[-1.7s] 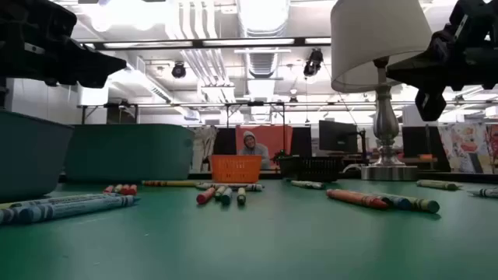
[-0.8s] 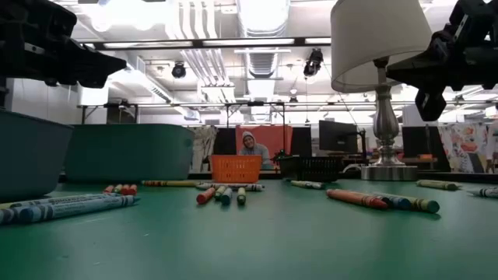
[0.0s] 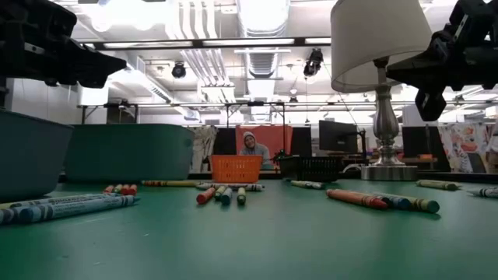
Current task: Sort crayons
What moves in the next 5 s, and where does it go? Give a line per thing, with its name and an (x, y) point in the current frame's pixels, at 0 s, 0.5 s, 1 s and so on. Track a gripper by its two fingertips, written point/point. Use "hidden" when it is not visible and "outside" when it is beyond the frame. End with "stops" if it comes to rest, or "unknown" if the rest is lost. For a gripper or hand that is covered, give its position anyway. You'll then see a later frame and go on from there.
robot's left gripper: (124, 65)/(124, 65) (124, 65)/(124, 65) (124, 65)/(124, 65) (124, 65)/(124, 65) (124, 65)/(124, 65) (124, 65)/(124, 65) (123, 22)/(123, 22) outside outside outside (178, 39)/(178, 39)
robot's right gripper: (387, 85)/(386, 87) (387, 85)/(386, 87) (387, 85)/(386, 87) (387, 85)/(386, 87) (387, 85)/(386, 87) (387, 85)/(386, 87) (387, 85)/(386, 87) (387, 85)/(386, 87) (387, 85)/(386, 87) (383, 31)/(383, 33) (379, 91)/(379, 93)

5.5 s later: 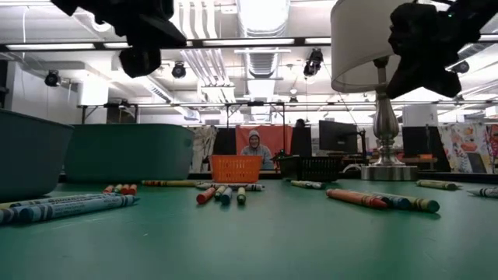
blue crayon: (313, 185) (313, 185) (313, 185) (313, 185) (313, 185) (313, 185) (313, 185) (313, 185) (315, 185) (322, 184) (324, 184)
green crayon: (308, 184) (308, 184) (308, 184) (308, 184) (308, 184) (308, 184) (308, 184) (308, 184) (296, 185) (253, 186) (248, 187)
robot's left gripper: (186, 46)/(186, 46) (198, 64)/(198, 64) (201, 56)/(201, 56) (190, 42)/(190, 42) (174, 34)/(174, 34) (175, 39)/(175, 39) (168, 49)/(168, 49) stops
robot's right gripper: (388, 95)/(389, 96) (362, 89)/(362, 90) (358, 113)/(359, 115) (415, 140)/(417, 140) (372, 155)/(380, 154) (330, 161)/(338, 160) (322, 172)/(330, 171) (310, 180)/(318, 180) (307, 184)/(313, 184) (309, 185)/(314, 185) (310, 189)/(312, 188)

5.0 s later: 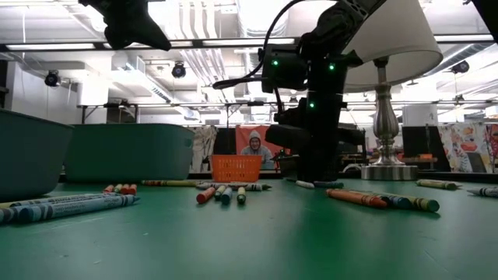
blue crayon: (324, 184) (326, 184) (293, 131) (249, 125) (232, 145) hidden hidden hidden hidden hidden hidden
robot's left gripper: (169, 47)/(169, 47) (172, 43)/(172, 43) (186, 28)/(186, 28) (184, 5)/(184, 5) (185, 3)/(185, 3) (188, 9)/(188, 9) (197, 27)/(197, 27) (204, 49)/(204, 49) (206, 73)/(206, 72) (207, 128)/(207, 127) (236, 145)/(234, 147)
robot's right gripper: (310, 189)/(312, 188) (312, 180)/(312, 180) (277, 122)/(277, 122) (238, 98)/(238, 98) (229, 131)/(229, 131) (225, 127)/(231, 129) (254, 94)/(258, 96) (314, 95)/(315, 98) (369, 127)/(368, 128) (336, 107)/(336, 108) (314, 82)/(314, 83)

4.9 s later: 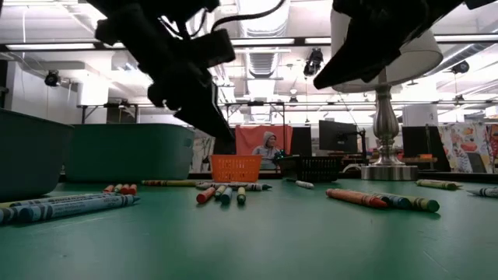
gray crayon: (237, 187) (237, 187) (237, 187) (237, 187) (237, 187) (237, 187) (237, 187) (235, 171) (193, 117) (114, 34) (111, 9)
robot's left gripper: (233, 139)/(232, 140) (233, 167)/(230, 171) (228, 173)/(225, 177) (225, 179)/(222, 183) (224, 182)/(222, 186) (222, 185)/(220, 188) (215, 192)/(214, 193) (217, 190)/(217, 190) (215, 109)/(215, 109) (68, 21)/(68, 21) outside

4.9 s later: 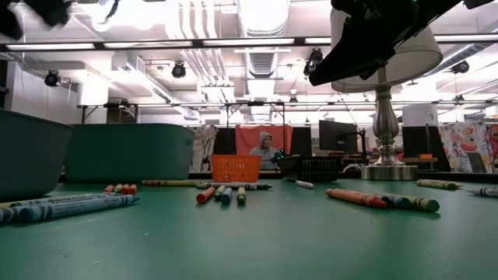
robot's left gripper: outside outside outside outside outside (124, 53)/(121, 50) (156, 90)/(153, 91) (163, 106)/(162, 105) (175, 87)/(174, 85) stops
robot's right gripper: (311, 81)/(311, 83) (312, 82)/(312, 83) (312, 82)/(312, 83) (312, 82)/(312, 83) (309, 85)/(309, 87) (386, 138)/(388, 139) (415, 143)/(418, 143) (418, 146)/(421, 146) (426, 167)/(429, 166) (421, 174)/(427, 171) (415, 180)/(421, 178)

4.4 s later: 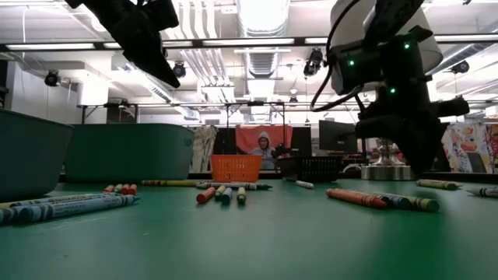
white crayon: (304, 184) (304, 184) (304, 184) (304, 184) (304, 184) (304, 184) (304, 184) (293, 184) (274, 184) stops
green crayon: (439, 184) (439, 184) (439, 184) (416, 185) (359, 186) (324, 185) (315, 184) (319, 184) (320, 183) (310, 139) hidden
robot's left gripper: (177, 85)/(177, 83) (177, 85)/(177, 84) (177, 85)/(177, 84) (177, 85)/(177, 84) (179, 84)/(179, 82) (184, 81)/(184, 79) (187, 90)/(187, 88) (192, 100)/(192, 99) (193, 91)/(193, 89) (197, 85)/(198, 82) (202, 73)/(204, 69)
robot's right gripper: (421, 173)/(428, 171) (414, 177)/(420, 175) (417, 187)/(423, 184) (407, 181)/(413, 179) (386, 176)/(395, 174) (307, 153)/(307, 152) (320, 172)/(315, 170) (319, 193)/(313, 191) (318, 189)/(318, 189) (308, 135)/(308, 135) (298, 134)/(299, 134)

